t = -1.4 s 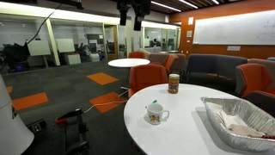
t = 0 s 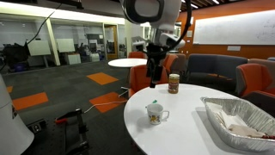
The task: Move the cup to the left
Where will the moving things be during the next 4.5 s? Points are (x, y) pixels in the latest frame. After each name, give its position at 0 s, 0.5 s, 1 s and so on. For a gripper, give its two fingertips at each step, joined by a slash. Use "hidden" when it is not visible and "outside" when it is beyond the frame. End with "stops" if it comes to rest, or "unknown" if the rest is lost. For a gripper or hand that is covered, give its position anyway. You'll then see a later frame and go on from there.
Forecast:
white mug with yellow print: (156, 114) (156, 114) (156, 114) (156, 114) (156, 114) (163, 105) (167, 102) (171, 103) (174, 106) (175, 107)
gripper: (153, 87)/(148, 78) (156, 110)/(153, 99) (155, 121)/(153, 110) (157, 121)/(156, 115) (157, 117)/(157, 116) (164, 109)/(163, 108) (167, 101)/(167, 100) (173, 106)/(173, 105) (176, 109)/(176, 108) (183, 108)/(178, 102)

